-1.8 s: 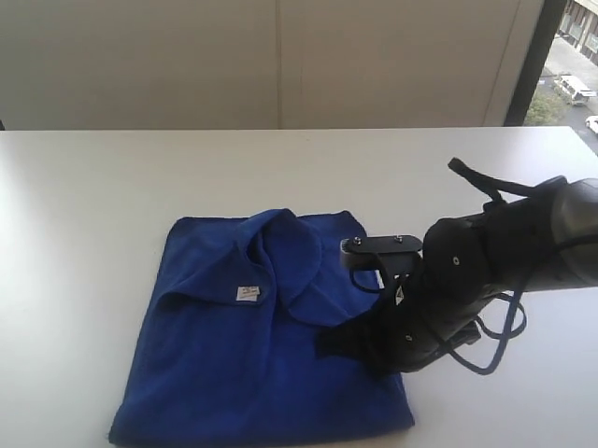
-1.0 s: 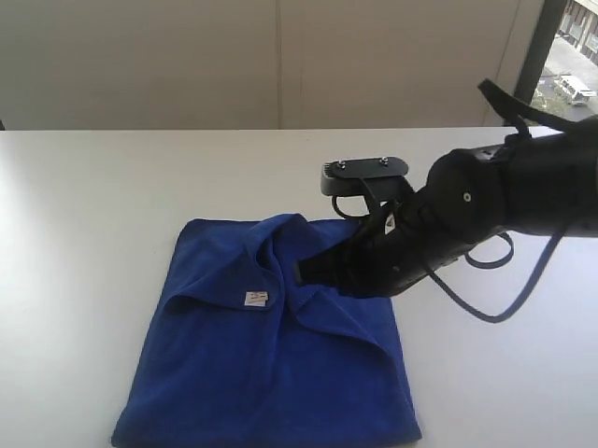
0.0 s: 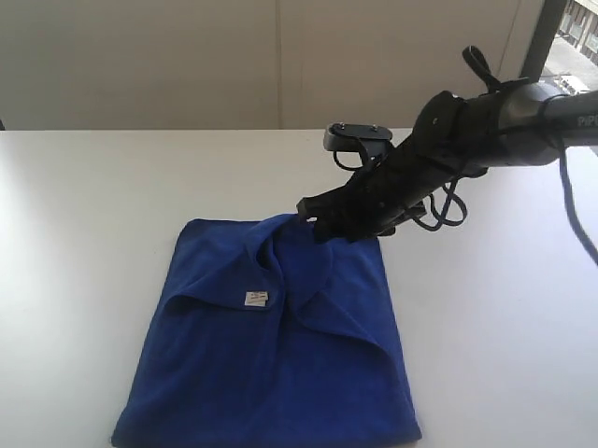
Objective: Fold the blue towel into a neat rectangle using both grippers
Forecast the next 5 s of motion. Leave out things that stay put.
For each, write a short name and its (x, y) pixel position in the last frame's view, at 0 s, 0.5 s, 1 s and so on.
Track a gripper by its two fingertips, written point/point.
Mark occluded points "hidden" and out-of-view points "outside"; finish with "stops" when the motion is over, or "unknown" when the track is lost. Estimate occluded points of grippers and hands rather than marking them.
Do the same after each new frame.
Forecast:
robot's left gripper: outside outside outside outside outside outside outside outside outside outside (162, 207)/(166, 207)
robot's right gripper: (315, 236)/(346, 235) (311, 254)/(338, 255) (321, 242)/(322, 242) (337, 222)/(337, 222) (368, 200)/(368, 200) (364, 222)/(377, 215) (369, 197)/(392, 185) (363, 233)/(363, 233) (346, 227)/(346, 227) stops

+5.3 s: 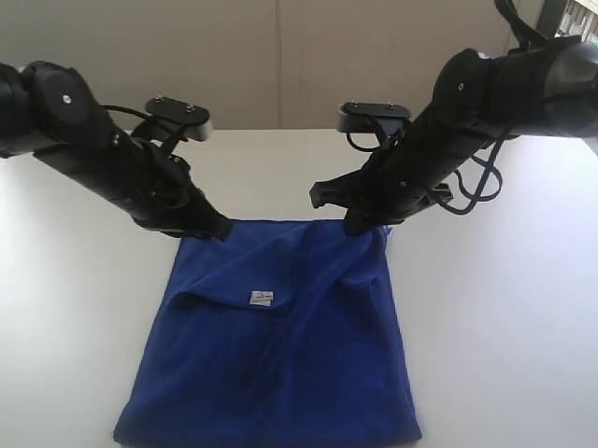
robot's left gripper: (215, 201)/(218, 201) (268, 242)/(271, 243) (282, 251)/(310, 270) (284, 260)/(312, 278) (297, 268)/(307, 275) (275, 232)/(278, 234) (211, 182)/(214, 183) (190, 184)/(232, 204) (175, 171)/(214, 186) (208, 196)/(211, 196) (210, 222)/(212, 222)
robot's right gripper: (348, 228)/(348, 228) (364, 238)/(364, 238) (365, 237)/(365, 237) (366, 236)/(366, 236) (366, 237)/(366, 237) (361, 228)/(362, 228) (366, 236)/(366, 236) (366, 236)/(366, 236) (388, 216)/(388, 216) (374, 223)/(392, 225) (366, 243)/(384, 245)

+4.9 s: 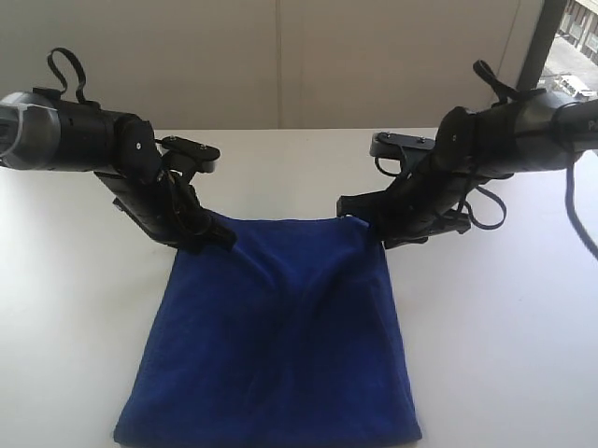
robot's left gripper: (210, 222)/(212, 222) (210, 222)/(213, 222) (209, 223)/(212, 223) (205, 215)/(208, 216) (208, 231)/(211, 231) (227, 268)/(230, 268) (225, 279)/(228, 280) (225, 279)/(228, 280) (225, 279)/(227, 280) (217, 249)/(220, 250) (245, 277)/(248, 278)
robot's right gripper: (367, 239)/(385, 241) (372, 246)/(375, 246) (384, 245)/(386, 245) (373, 241)/(399, 238) (381, 263)/(406, 262) (383, 296)/(408, 296) (365, 302)/(390, 301) (390, 314)/(391, 314) (389, 313)/(403, 312) (378, 265)/(410, 264) (382, 306)/(382, 306)

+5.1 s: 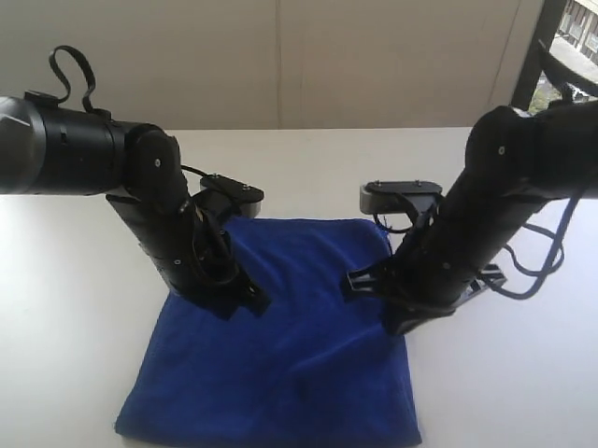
robot's left gripper: (244, 280)/(247, 281) (225, 322)/(228, 323) (226, 323)/(229, 324) (227, 324)/(230, 325) (227, 324)/(230, 325) (227, 324)/(230, 324) (227, 324)/(230, 324) (227, 322)/(230, 323) (234, 261)/(237, 262) (220, 239)/(223, 240) (218, 248)/(221, 248)
robot's right gripper: (385, 323)/(389, 323) (399, 383)/(420, 383) (387, 403)/(409, 403) (388, 414)/(411, 415) (388, 408)/(411, 409) (400, 413)/(402, 413) (420, 439)/(422, 439) (399, 433)/(446, 437) (400, 292)/(401, 291) (381, 238)/(381, 238) (371, 234)/(371, 234)

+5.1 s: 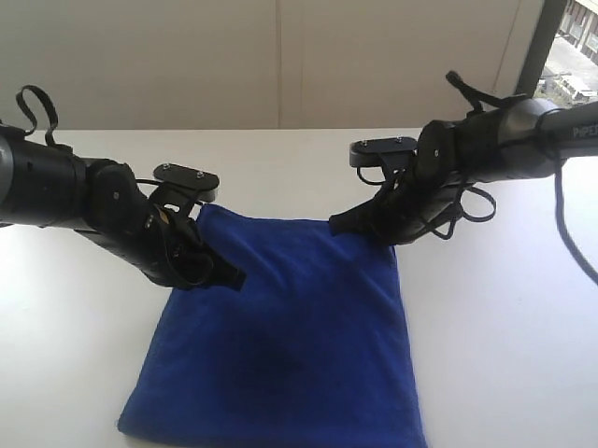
blue towel: (280, 339) (275, 338) (269, 338) stops
robot's left gripper: (218, 251)/(221, 251) (207, 280)/(210, 281) (199, 282)/(202, 283) (200, 257)/(203, 258) (186, 267)/(189, 268) (131, 277)/(135, 276) (107, 300)/(111, 301) (128, 355)/(133, 369) (116, 342)/(131, 403) (127, 331)/(144, 401) (131, 352)/(144, 421)
robot's right gripper: (371, 242)/(371, 242) (374, 251)/(374, 251) (385, 243)/(385, 243) (387, 202)/(387, 202) (409, 243)/(409, 243) (443, 311)/(443, 311) (457, 361)/(457, 361) (401, 433)/(406, 409) outside/(409, 399) outside/(401, 391) outside/(401, 399)

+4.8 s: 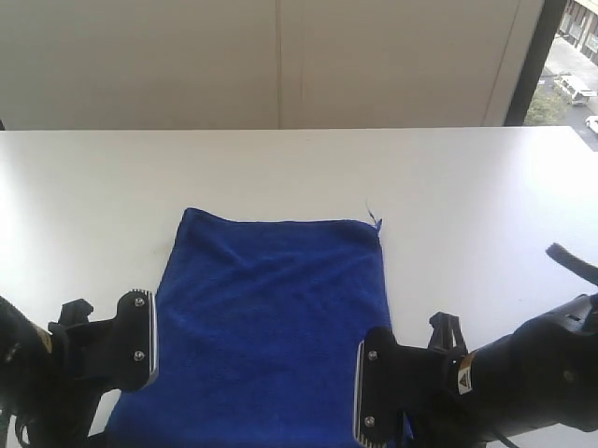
blue towel: (266, 339) (266, 339) (266, 339) (266, 339) (266, 339) (266, 334) (264, 303) (261, 290) (267, 274) (264, 259) (264, 262)
robot's left gripper: (130, 346)/(144, 416) (132, 359)/(143, 428) (135, 353)/(145, 422) (134, 337)/(141, 411) (140, 351)/(145, 412) (139, 385)/(139, 392) (148, 289)/(150, 295) (133, 231)/(136, 236) (165, 181)/(168, 186) (161, 176)/(164, 180) (166, 189)/(169, 193)
robot's right gripper: outside/(402, 398) outside/(402, 401) outside/(404, 408) outside/(401, 406) outside/(384, 413) (387, 437)/(387, 434) (381, 355)/(381, 353) (362, 295)/(363, 292) (374, 245)/(375, 243) (361, 228)/(362, 226) (353, 224)/(354, 222)

